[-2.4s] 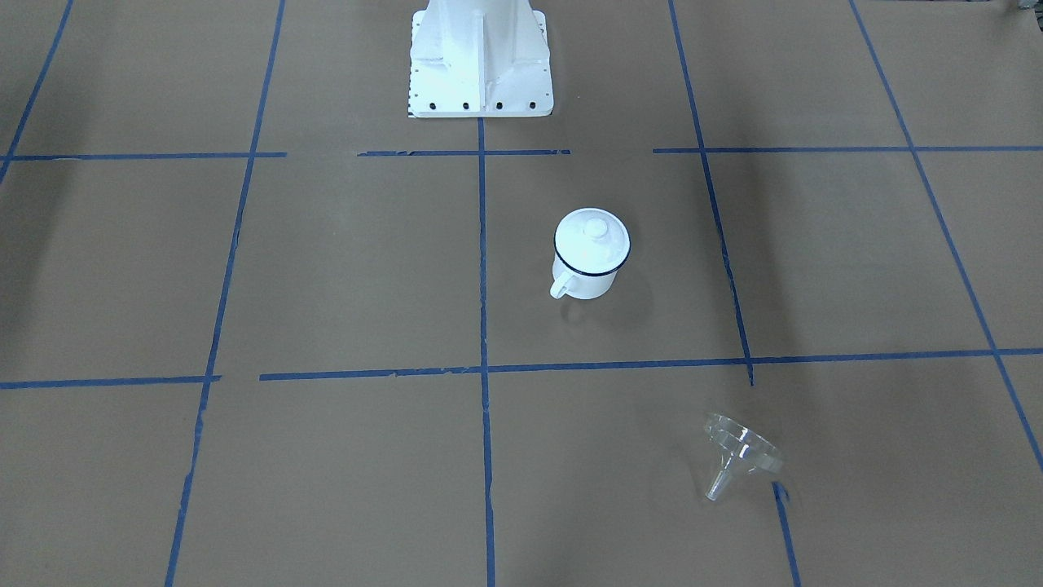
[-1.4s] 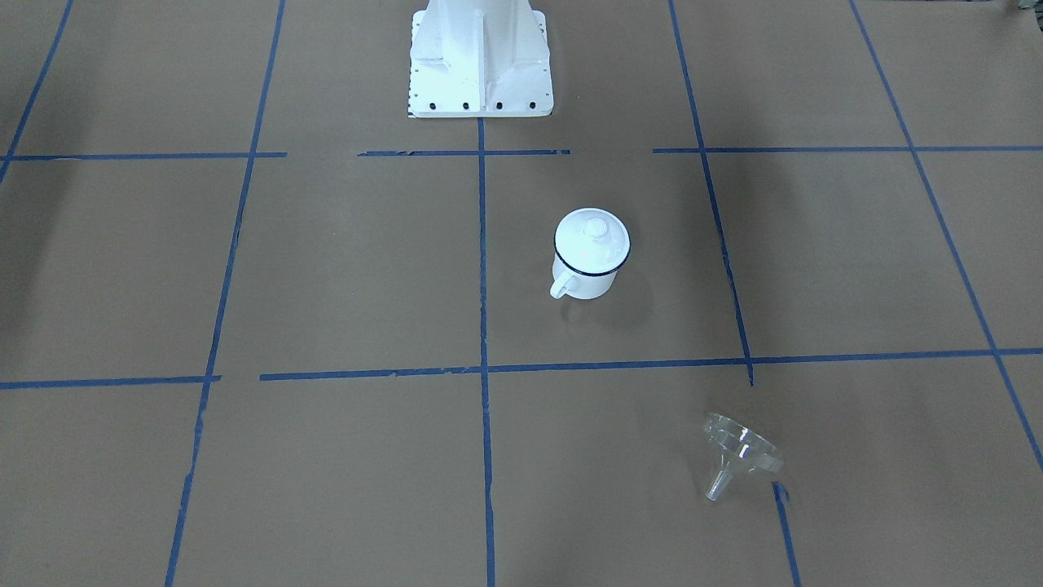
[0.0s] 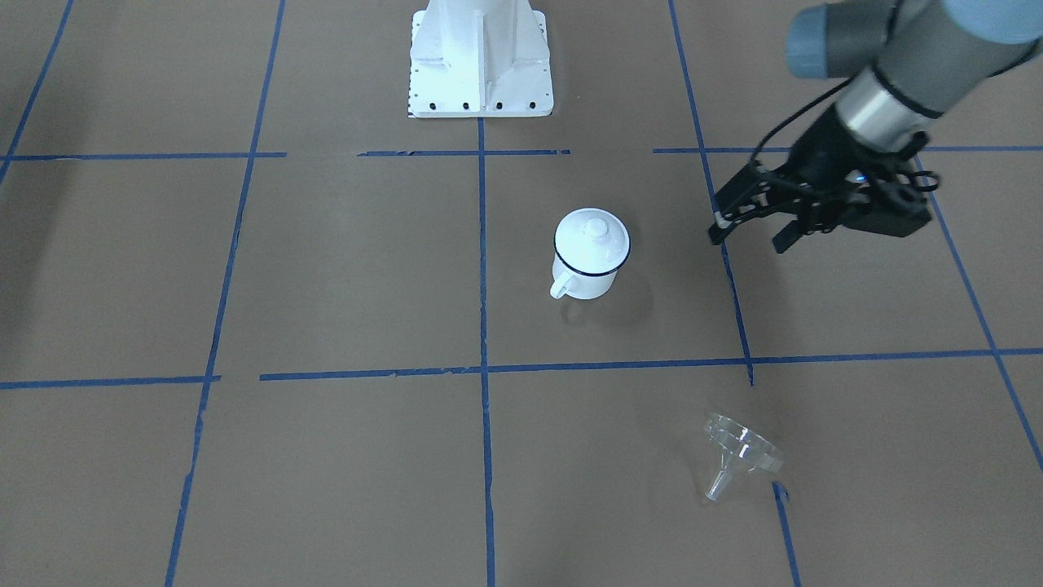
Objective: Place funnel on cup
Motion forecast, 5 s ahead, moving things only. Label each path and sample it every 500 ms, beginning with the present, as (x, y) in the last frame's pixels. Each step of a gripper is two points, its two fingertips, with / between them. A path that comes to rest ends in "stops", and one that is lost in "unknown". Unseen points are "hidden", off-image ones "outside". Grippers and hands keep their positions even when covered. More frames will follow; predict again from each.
robot's left gripper: (767, 249)/(708, 241) (642, 219)/(581, 231) (614, 222)/(557, 236) (622, 227)/(566, 241) (622, 229)/(566, 242) (622, 229)/(566, 242) (621, 228)/(566, 241) (622, 227)/(570, 239) (613, 230)/(579, 238) stops

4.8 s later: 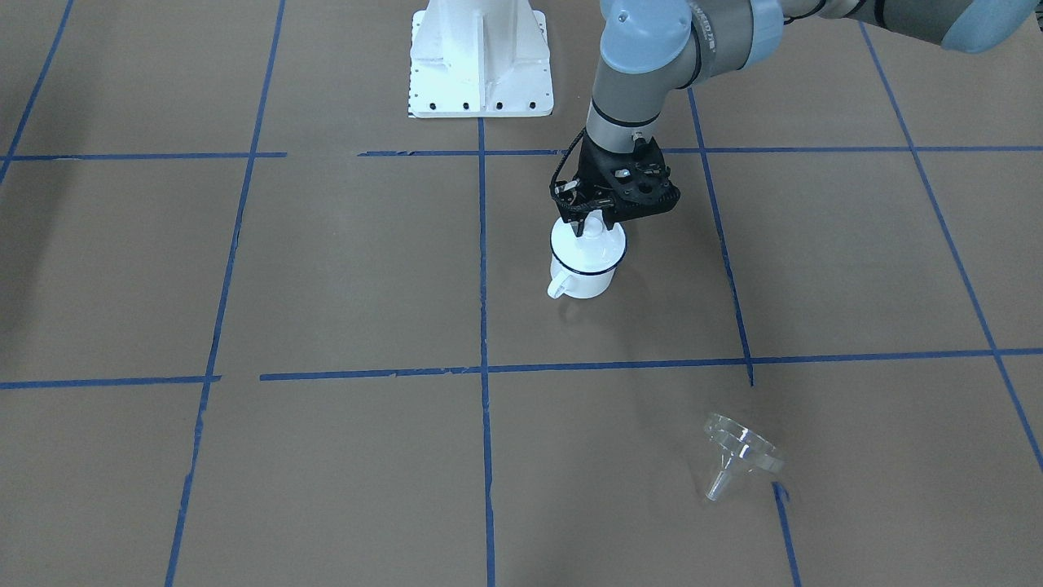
white round lid with knob: (588, 241) (591, 241) (614, 224) (639, 203) (664, 193) (688, 204) (678, 215) stops
robot's left gripper: (606, 228)/(579, 234) (611, 228)/(584, 233) (609, 227)/(587, 231) (621, 205)/(597, 207) (701, 166)/(677, 166) (709, 192)/(688, 191) (691, 209)/(671, 209) (690, 208)/(662, 208) (741, 220)/(687, 221) (750, 278)/(717, 291) (749, 371)/(738, 397)

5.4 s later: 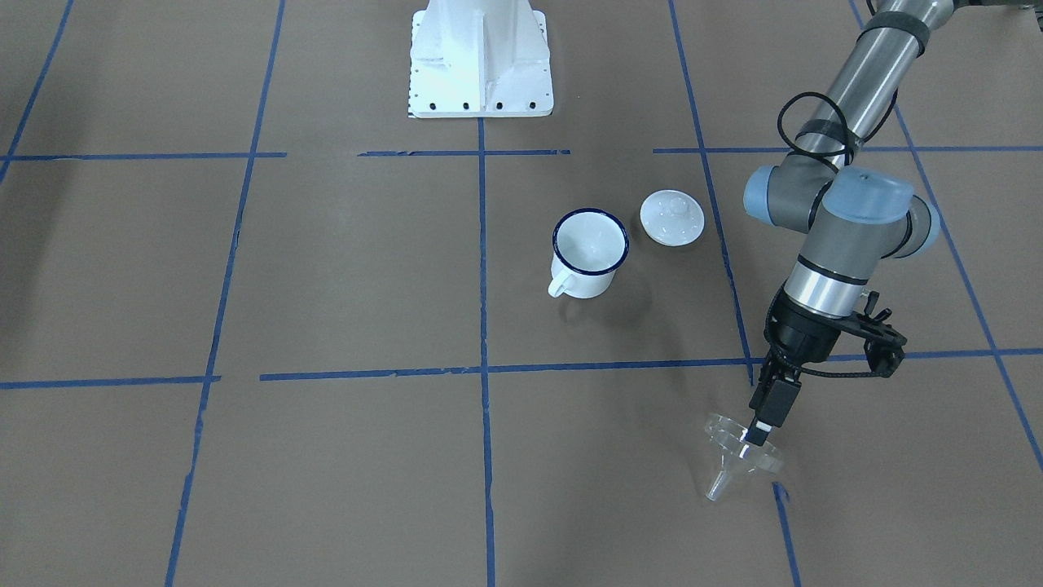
clear plastic funnel: (738, 450) (740, 448) (741, 444) (733, 382) (724, 320) (664, 260) (620, 222) (606, 226) (602, 234) (601, 240) (597, 242)
robot's left gripper: (757, 411)/(752, 441) (751, 438)/(750, 459) (750, 454)/(750, 455) (749, 443)/(749, 444) (712, 324)/(711, 325) (638, 231)/(635, 232) (585, 227)/(583, 228) (572, 229)/(570, 230) (572, 243)/(570, 244) (572, 250)/(570, 251) (571, 252)/(568, 254)

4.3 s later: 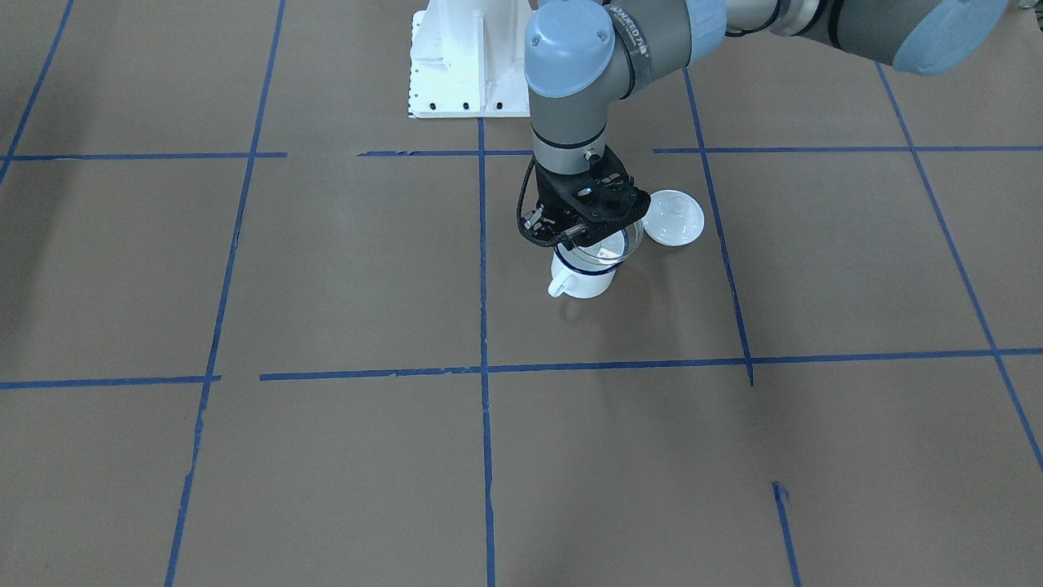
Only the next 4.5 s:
robot's left gripper: (573, 246)/(570, 247) (571, 252)/(569, 253) (571, 252)/(567, 254) (586, 231)/(546, 251) (676, 217)/(608, 231) (984, 238)/(898, 234) outside outside outside outside

